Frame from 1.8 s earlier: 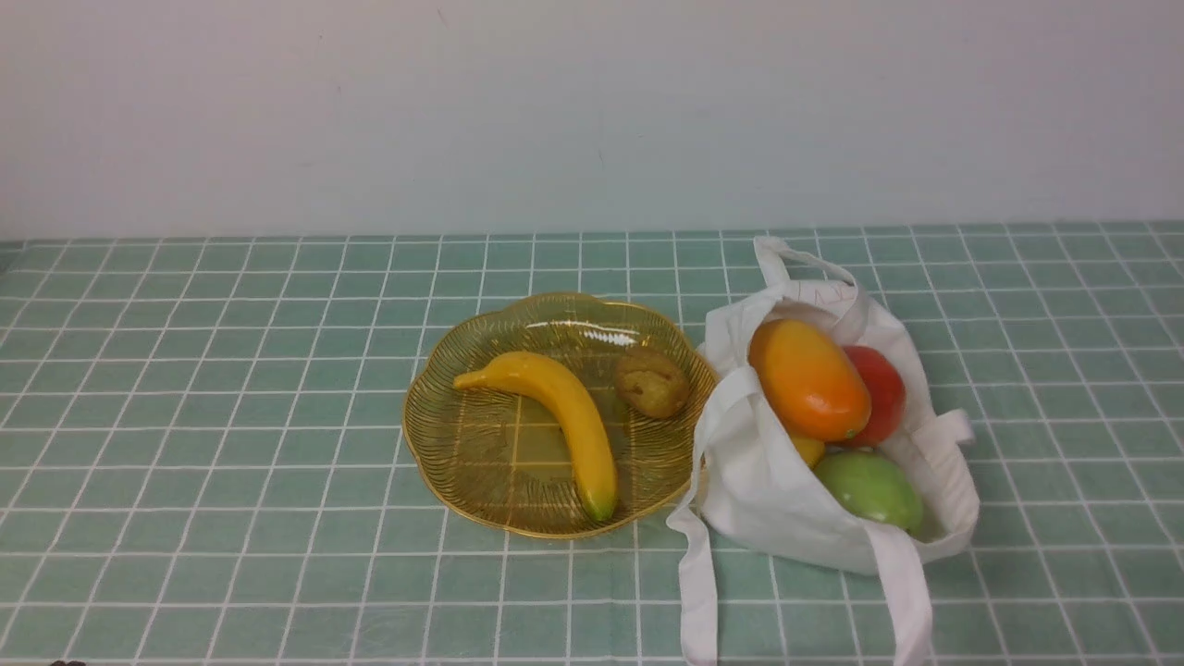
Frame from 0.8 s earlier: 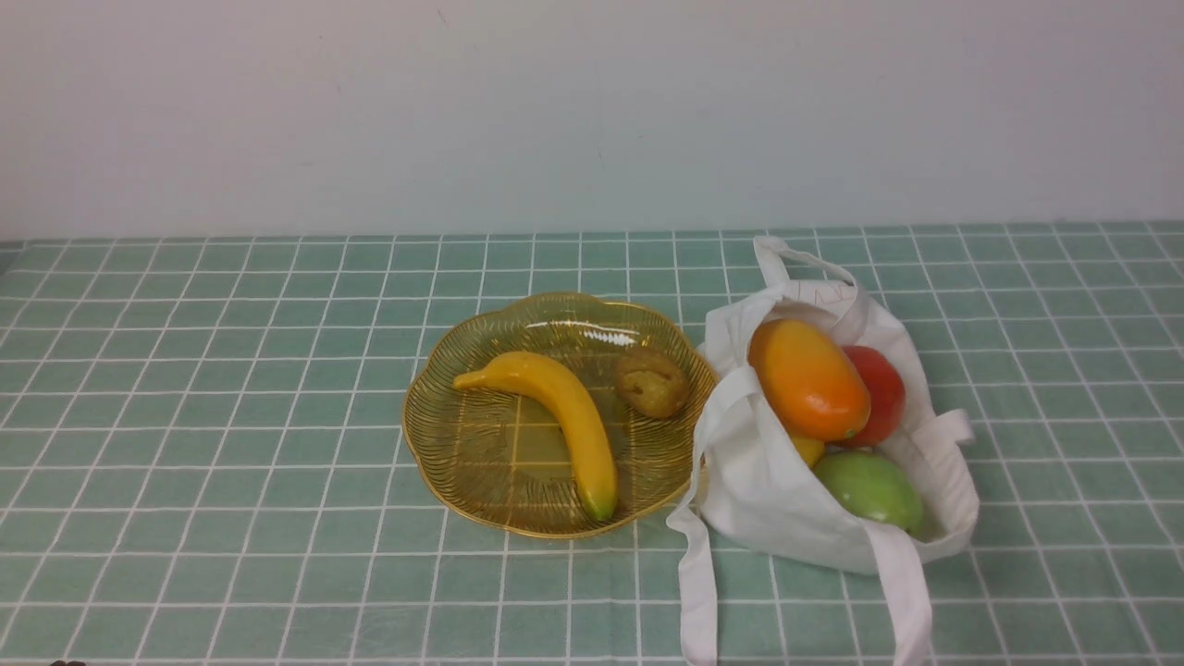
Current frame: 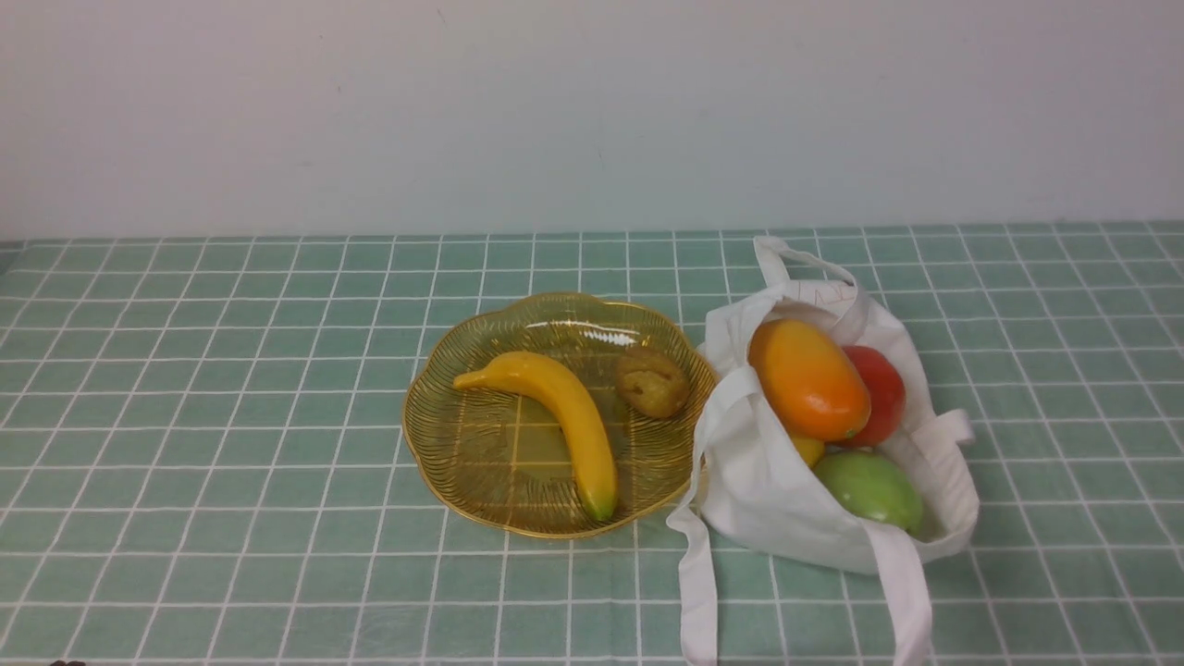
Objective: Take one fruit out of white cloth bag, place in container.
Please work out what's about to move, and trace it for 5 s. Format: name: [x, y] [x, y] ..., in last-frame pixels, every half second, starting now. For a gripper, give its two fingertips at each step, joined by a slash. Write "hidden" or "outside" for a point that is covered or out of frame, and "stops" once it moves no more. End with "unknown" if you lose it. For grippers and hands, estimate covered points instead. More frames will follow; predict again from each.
orange-yellow mango: [808, 379] [808, 379] [808, 379] [808, 379] [810, 376] [813, 372] [823, 374] [898, 346] [679, 325] [565, 343] [525, 363]
robot's right gripper: outside outside [1151, 448]/[1151, 448] [979, 368]/[987, 369] [784, 331]/[860, 326] [772, 362]/[846, 357] [785, 369]/[844, 357] [853, 369]/[919, 353] [679, 310]/[738, 289] [515, 354]/[575, 326] [518, 351]/[594, 319]

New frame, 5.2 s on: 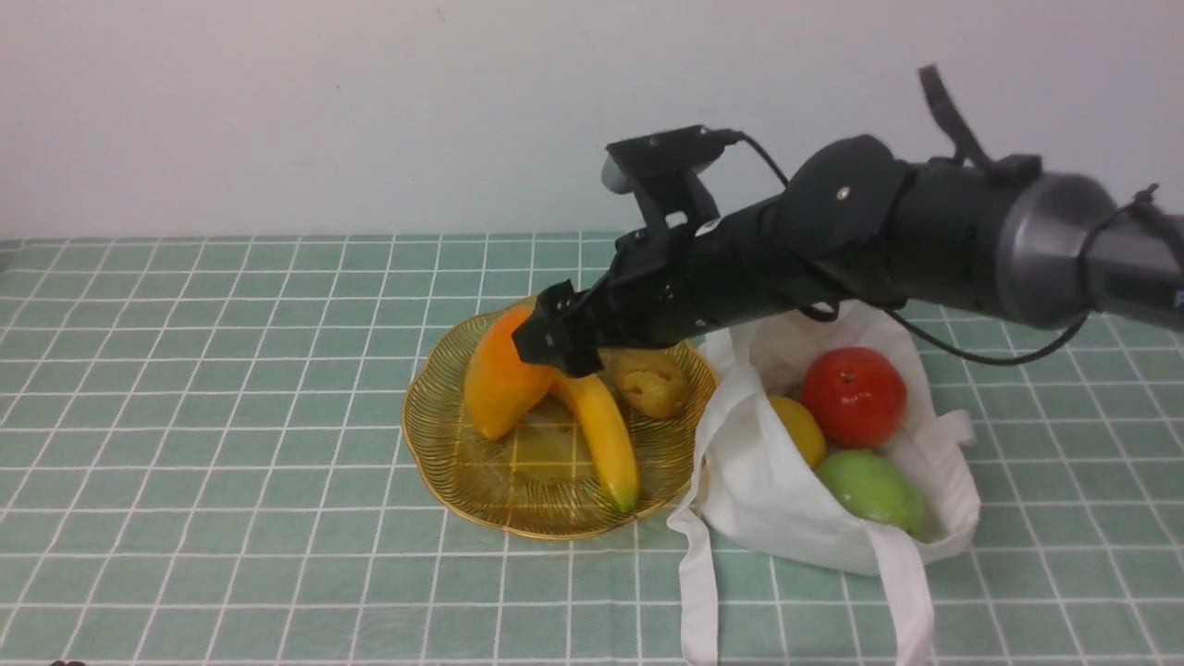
orange-yellow mango: [512, 370] [497, 393] [489, 407] stops
robot's right gripper: [524, 343]/[600, 309] [788, 195]/[802, 185] outside outside outside outside outside outside outside outside outside

